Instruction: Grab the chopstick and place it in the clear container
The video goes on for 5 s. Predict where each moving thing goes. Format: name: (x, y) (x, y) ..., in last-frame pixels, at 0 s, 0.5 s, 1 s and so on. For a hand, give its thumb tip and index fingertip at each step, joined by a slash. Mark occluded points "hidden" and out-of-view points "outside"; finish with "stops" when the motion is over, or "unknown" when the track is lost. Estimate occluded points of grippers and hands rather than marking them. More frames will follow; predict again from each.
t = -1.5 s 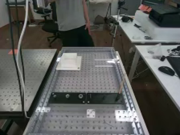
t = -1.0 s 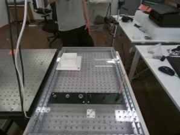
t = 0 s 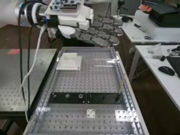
five-fingered robot hand: (103, 24)/(121, 21) (108, 41)/(128, 46) (113, 58)/(134, 71) (115, 65)/(134, 75) (117, 72)/(133, 78) (119, 74)/(132, 78) (120, 74)/(131, 77) (121, 75)/(130, 76) (121, 75)/(128, 76) (122, 76)/(125, 75) (122, 77)/(126, 76)
human hand in black glove on the left: outside outside (105, 19)/(111, 22) (104, 19)/(109, 22) (104, 18)/(108, 22) (103, 18)/(107, 22) (103, 18)/(106, 21) stops

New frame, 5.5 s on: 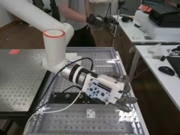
wooden chopstick: hidden hidden hidden hidden hidden hidden (122, 56) hidden hidden (99, 35) (99, 43)
five-fingered robot hand: (122, 77)/(126, 77) (122, 77)/(126, 77) (123, 78)/(126, 77) (123, 78)/(126, 78) (123, 76)/(127, 76) (125, 69)/(129, 69) (123, 51)/(127, 51) (115, 39)/(119, 38) (101, 30)/(105, 29) (98, 29)/(102, 29) (99, 37)/(102, 36)
human hand in black glove on the left: (103, 19)/(105, 21) (103, 19)/(105, 21) (103, 19)/(105, 21) (103, 19)/(105, 21) (103, 17)/(105, 19) (102, 14)/(103, 16) (100, 6)/(102, 9) outside outside outside (95, 5)/(96, 6)

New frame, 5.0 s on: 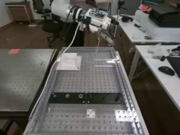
wooden chopstick: (99, 43) (99, 47) (98, 49) (99, 52) (99, 55) (101, 59) (103, 64) stops
five-fingered robot hand: (99, 37)/(102, 36) (99, 42)/(103, 40) (99, 45)/(103, 43) (101, 48)/(104, 47) (102, 52)/(106, 50) (104, 51)/(107, 53) (106, 48)/(113, 53) (110, 40)/(124, 42) (111, 22)/(130, 21) (108, 5)/(128, 4) (111, 2)/(130, 3)
human hand in black glove on the left: (95, 5)/(96, 6) (95, 8)/(97, 9) (96, 10)/(98, 11) (97, 11)/(100, 13) (99, 13)/(101, 14) (99, 12)/(101, 14) (100, 8)/(102, 12) (100, 4)/(103, 8) outside outside outside
bare human hand on the right: outside outside outside outside outside outside outside outside outside (102, 24)/(106, 27) (126, 19)/(131, 21)

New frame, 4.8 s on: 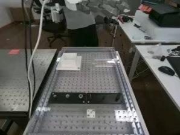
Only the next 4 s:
five-fingered robot hand: (108, 3)/(128, 3) (114, 2)/(134, 2) (120, 0)/(139, 0) (121, 0)/(141, 0) (122, 0)/(142, 0) (122, 0)/(142, 0) (121, 0)/(141, 0) (120, 7)/(140, 7) (117, 12)/(137, 12)
bare human hand on the right: (119, 20)/(123, 24) (136, 16)/(142, 17) (154, 12)/(162, 10) (157, 11)/(165, 8) (157, 11)/(165, 8) (157, 11)/(164, 7) (141, 18)/(148, 16) (118, 28)/(122, 32) outside

